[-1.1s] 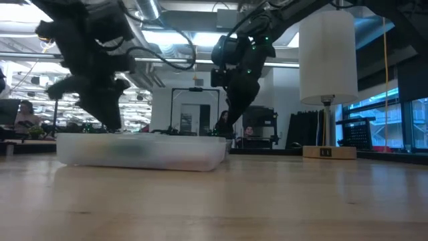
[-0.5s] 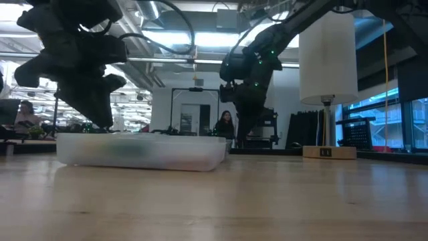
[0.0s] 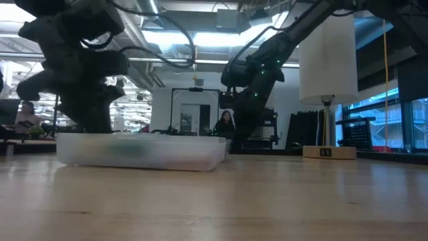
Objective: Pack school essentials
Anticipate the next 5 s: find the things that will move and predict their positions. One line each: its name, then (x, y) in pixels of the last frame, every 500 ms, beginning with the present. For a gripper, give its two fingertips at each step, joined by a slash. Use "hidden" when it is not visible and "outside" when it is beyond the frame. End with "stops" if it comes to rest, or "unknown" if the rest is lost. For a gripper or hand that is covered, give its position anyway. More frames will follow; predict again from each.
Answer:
translucent plastic pencil box with gray lid: (142, 151) (142, 151) (131, 150) (123, 146) (126, 141) (129, 135) (129, 134) (128, 134) (125, 135) (119, 138) (113, 141)
robot's left gripper: (108, 137)/(104, 138) (110, 146)/(105, 147) (106, 148)/(101, 149) (104, 150)/(99, 152) (105, 149)/(101, 151) (112, 138)/(108, 140) (101, 134)/(97, 135) (105, 105)/(101, 106) (100, 61)/(96, 61) (90, 48)/(87, 47) (82, 86)/(77, 86)
robot's right gripper: (233, 147)/(234, 149) (232, 156)/(232, 158) (224, 152)/(224, 155) (217, 136)/(215, 140) (207, 112)/(203, 117) (201, 104)/(197, 109) (200, 104)/(196, 109) (201, 104)/(196, 109) (194, 95)/(189, 99) (177, 78)/(170, 83) (146, 79)/(144, 85)

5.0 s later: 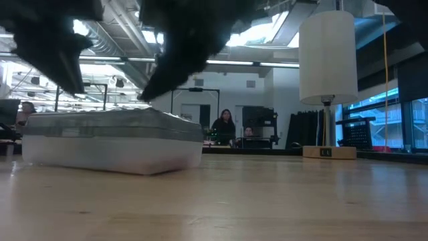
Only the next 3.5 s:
translucent plastic pencil box with gray lid: (112, 141) (129, 143) (141, 143) (145, 143) stops
robot's left gripper: (81, 90)/(76, 90) (79, 124)/(75, 125) (105, 81)/(104, 81) (97, 59)/(97, 59) (97, 54)/(97, 54) (103, 56)/(103, 56) (109, 60)/(109, 60) (113, 67)/(113, 67)
robot's right gripper: (145, 85)/(143, 90) (151, 126)/(150, 128) (196, 107)/(196, 107) (221, 84)/(221, 84) (262, 68)/(262, 68) (304, 43)/(304, 43) (330, 33)/(330, 33) (338, 35)/(338, 35)

